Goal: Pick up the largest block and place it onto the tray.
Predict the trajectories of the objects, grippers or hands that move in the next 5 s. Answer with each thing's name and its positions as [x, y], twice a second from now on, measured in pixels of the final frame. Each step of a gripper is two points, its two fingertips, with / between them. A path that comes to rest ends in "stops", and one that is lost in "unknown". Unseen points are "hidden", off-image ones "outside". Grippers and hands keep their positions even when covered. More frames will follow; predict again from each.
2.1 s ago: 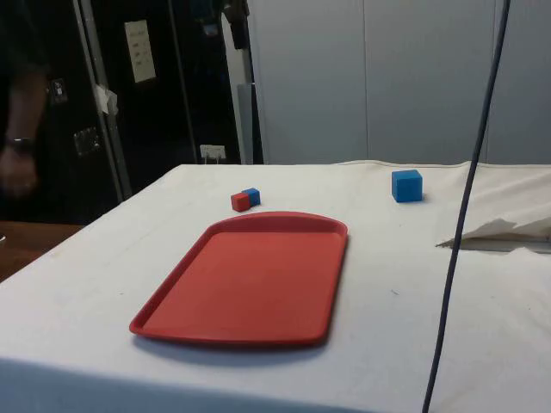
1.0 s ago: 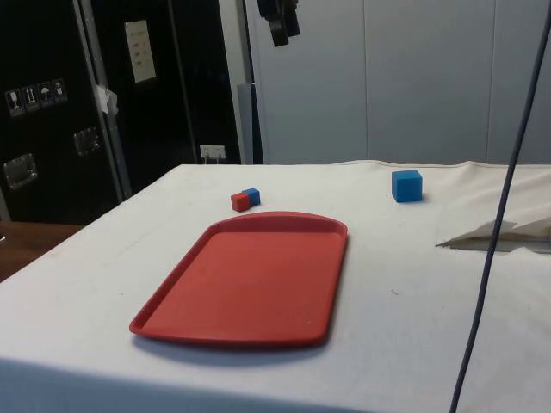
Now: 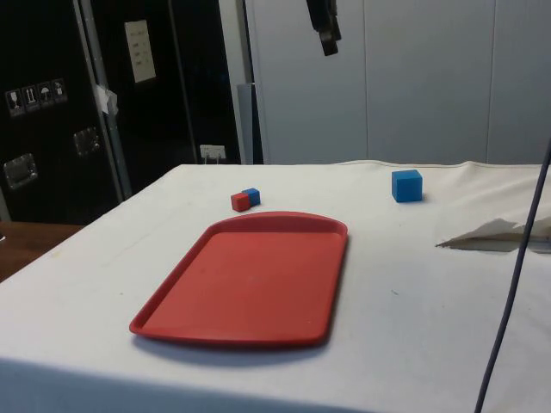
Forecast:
large blue cube: [406, 186] [406, 186] [406, 186] [406, 186] [406, 186] [406, 186] [406, 185] [405, 184] [403, 183] [393, 169] [374, 149]
robot gripper: [331, 53]/[336, 40] [358, 81]/[359, 65] [367, 105]/[366, 88] [376, 129]/[373, 111] [388, 148]/[383, 131] [401, 166]/[395, 150] [407, 175]/[401, 162] [407, 179]/[401, 167] [406, 183]/[402, 172] [397, 172]/[393, 162] [378, 152]/[375, 142]

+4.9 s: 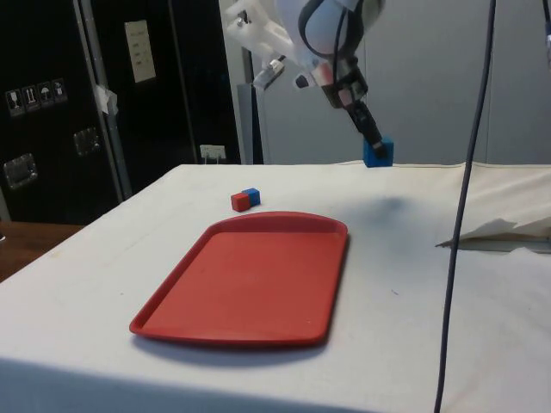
large blue cube: [378, 152] [359, 134] [337, 121] [313, 119] [294, 125] [276, 138] [261, 154] [253, 182] [254, 217] [247, 244] [244, 249]
robot gripper: [382, 156]/[379, 145] [362, 137]/[360, 127] [341, 124]/[339, 115] [316, 120]/[315, 113] [296, 127]/[296, 119] [277, 139]/[278, 130] [262, 156]/[264, 146] [254, 185]/[256, 175] [256, 222]/[259, 209] [252, 236]/[257, 216] [245, 223]/[251, 202]

